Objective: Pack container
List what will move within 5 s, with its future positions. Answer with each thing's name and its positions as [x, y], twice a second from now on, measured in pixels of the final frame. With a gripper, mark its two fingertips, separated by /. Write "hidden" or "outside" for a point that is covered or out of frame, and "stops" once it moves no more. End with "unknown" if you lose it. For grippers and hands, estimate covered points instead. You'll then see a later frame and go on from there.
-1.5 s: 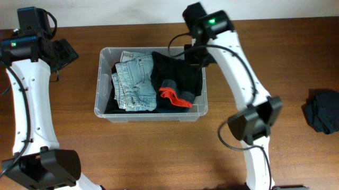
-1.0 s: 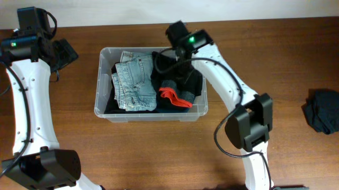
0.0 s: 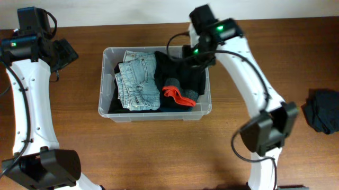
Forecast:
robot's right gripper: [186, 62]/[195, 62] [253, 54]/[281, 65] [322, 71]/outside outside outside outside outside outside outside/[338, 140] [335, 117]/[331, 138] [335, 117]/[332, 137]

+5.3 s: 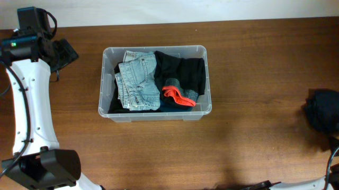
dark folded garment: [324, 111] [324, 111] [324, 110] [323, 106] [320, 105] [319, 91] [283, 33] [193, 55] [149, 73] [156, 77] [166, 75]
robot's right gripper: [334, 117]/[331, 136] [336, 113]/[331, 130] [332, 115]/[328, 126] [325, 116]/[324, 121] [320, 117]/[320, 117] [333, 85]/[333, 85] [287, 26]/[287, 26] [179, 47]/[179, 47] [148, 68]/[148, 68] [158, 70]/[160, 71] [165, 61]/[173, 68]

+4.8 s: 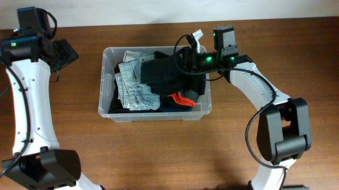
robot's right gripper: [166, 61]/[173, 68] [169, 65]/[182, 71] [164, 56]/[185, 52] [172, 59]/[172, 59] [166, 78]/[166, 78] [165, 82]/[165, 82] [151, 79]/[151, 79] [152, 82]/[152, 82] [154, 82]/[154, 82] [174, 64]/[175, 64] [176, 79]/[176, 79]

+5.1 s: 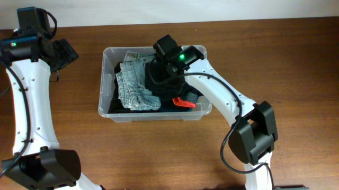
robot's right gripper: [176, 79]/[176, 79] [177, 69]/[207, 66] [191, 85]/[223, 83] [193, 93]/[225, 90] [195, 75]/[227, 72] [222, 75]/[253, 74] [240, 105]/[268, 104] [241, 111]/[270, 106] stops

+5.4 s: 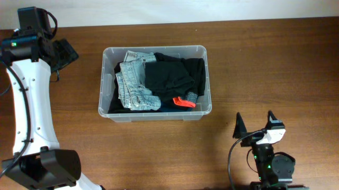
robot's left gripper: [42, 74]/[68, 57] [42, 74]/[68, 57] [42, 74]/[68, 57] [42, 74]/[68, 57] [50, 74]/[78, 57] [63, 95]/[92, 84] [82, 107]/[111, 105] [87, 118]/[116, 118] [85, 120]/[115, 121] stops

